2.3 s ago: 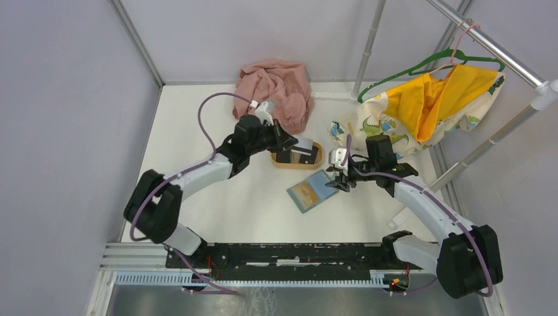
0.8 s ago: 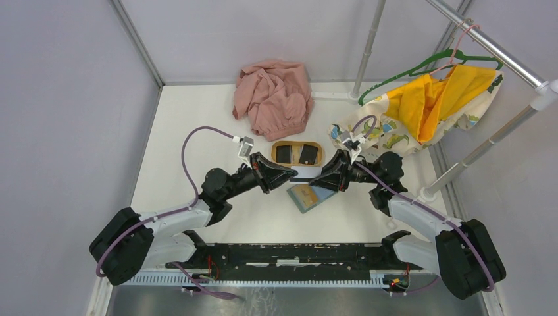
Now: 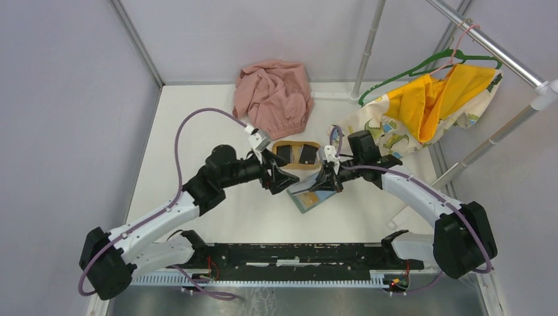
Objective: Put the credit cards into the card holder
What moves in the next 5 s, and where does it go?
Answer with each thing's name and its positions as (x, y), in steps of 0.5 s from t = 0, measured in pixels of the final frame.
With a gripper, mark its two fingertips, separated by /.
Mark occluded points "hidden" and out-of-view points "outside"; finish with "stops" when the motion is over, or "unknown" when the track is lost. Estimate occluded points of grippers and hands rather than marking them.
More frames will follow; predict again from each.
silver credit card with black stripe: (304, 185) (309, 202) (310, 202) (313, 185) (314, 180) (313, 181) (314, 180) (311, 190) (306, 195) (294, 205) (295, 195)
robot's left gripper: (288, 163)/(299, 178) (302, 189)/(307, 201) (306, 199)/(306, 199) (308, 187)/(308, 187) (309, 181)/(309, 181) (309, 183)/(309, 183) (311, 176)/(316, 187) (305, 178)/(310, 188) (312, 188)/(312, 188) (290, 199)/(290, 199) (287, 190)/(287, 190)
robot's right gripper: (309, 189)/(309, 189) (312, 199)/(312, 199) (314, 202)/(313, 199) (312, 200)/(308, 189) (310, 196)/(309, 192) (313, 194)/(311, 190) (312, 191)/(312, 191) (314, 195)/(314, 195) (314, 198)/(314, 198) (326, 188)/(330, 169) (331, 174)/(336, 167)

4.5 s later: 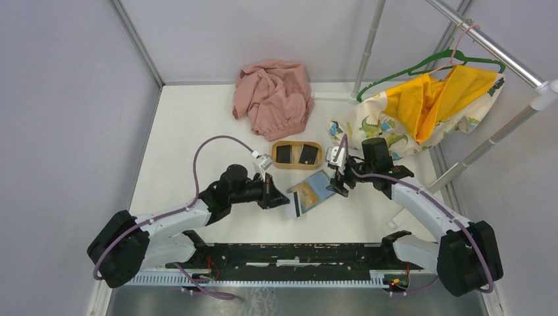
silver credit card with black stripe: (294, 205) (295, 195) (298, 192) (301, 194) (304, 196) (306, 194) (306, 195) (309, 196) (310, 195) (312, 195) (315, 194)
robot's left gripper: (289, 200)/(289, 200) (288, 190)/(288, 190) (290, 188)/(290, 188) (297, 191)/(297, 191) (299, 192)/(299, 192) (301, 189)/(301, 189) (300, 191)/(300, 191) (303, 192)/(303, 192) stops
robot's right gripper: (326, 187)/(331, 168) (331, 174)/(336, 168) (336, 182)/(336, 182) (329, 184)/(334, 168) (329, 201)/(327, 181) (332, 205)/(329, 187) stops

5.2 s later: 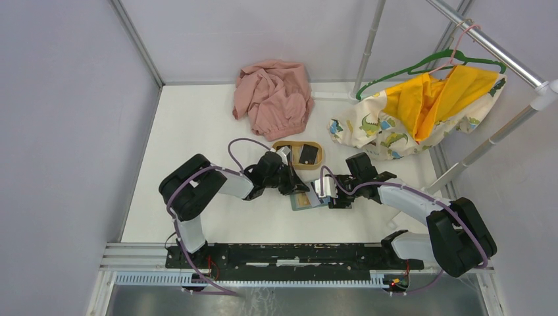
robot's left gripper: (309, 190)/(309, 190) (311, 189)/(311, 189) (312, 189)/(313, 189) (312, 189)/(313, 189) (312, 189)/(314, 189) (312, 189)/(315, 188) (308, 190)/(313, 189) (306, 191)/(309, 190) (306, 191)/(308, 190) (302, 190)/(305, 189) (287, 175)/(298, 177)
robot's right gripper: (331, 204)/(329, 188) (330, 203)/(328, 187) (306, 198)/(306, 197) (306, 195)/(306, 195) (310, 192)/(310, 192) (317, 190)/(317, 190) (309, 196)/(309, 196) (310, 195)/(309, 194) (313, 191)/(313, 190) (316, 189)/(315, 180) (320, 190)/(323, 182)

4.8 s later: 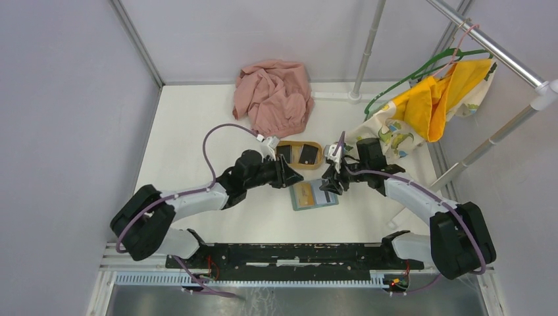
silver credit card with black stripe: (323, 193) (323, 193) (321, 193) (319, 194) (318, 194) (315, 193) stops
robot's left gripper: (299, 177)/(302, 178) (287, 180)/(297, 182) (298, 191)/(304, 192) (304, 194)/(308, 195) (306, 195)/(309, 195) stops
robot's right gripper: (320, 187)/(322, 177) (322, 191)/(326, 185) (324, 189)/(329, 185) (323, 187)/(328, 185) (321, 188)/(325, 188) (319, 186)/(322, 186) (318, 185)/(321, 186) stops

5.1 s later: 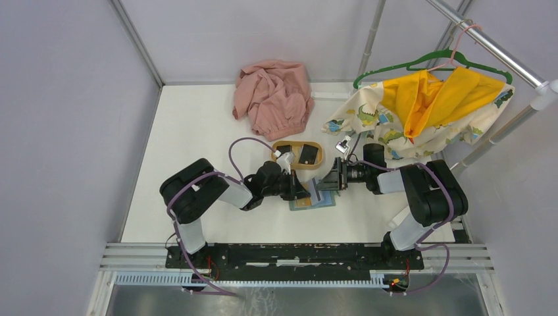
silver credit card with black stripe: (314, 190) (310, 188) (306, 191) (301, 194) stops
robot's left gripper: (310, 195)/(310, 195) (309, 195)/(310, 195) (300, 196)/(303, 197) (288, 197)/(291, 196) (287, 193)/(289, 193) (292, 195)/(293, 195) (293, 195)/(294, 195) (295, 196)/(297, 196) (299, 197)/(302, 197) (307, 191)/(309, 191) (321, 193)/(326, 193)
robot's right gripper: (315, 187)/(317, 188) (309, 193)/(312, 192) (308, 194)/(311, 191) (307, 204)/(305, 185) (302, 202)/(303, 183) (302, 197)/(303, 187) (304, 191)/(304, 191) (306, 191)/(306, 191) (306, 191)/(306, 191) (314, 180)/(315, 172) (322, 172)/(324, 161)

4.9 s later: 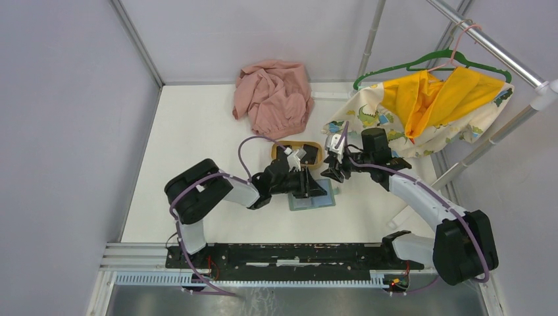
robot's left gripper: (322, 193)/(326, 193) (292, 157)/(310, 163) (289, 155)/(302, 156) (297, 155)/(308, 155) (304, 158)/(311, 158) (311, 155)/(316, 154) (315, 154)/(320, 154) (317, 157)/(322, 156) (318, 157)/(324, 155) (317, 157)/(321, 154) (313, 156)/(317, 154)
robot's right gripper: (321, 173)/(324, 162) (320, 168)/(324, 151) (316, 164)/(321, 150) (317, 163)/(322, 150) (318, 163)/(323, 150) (319, 162)/(324, 150) stops

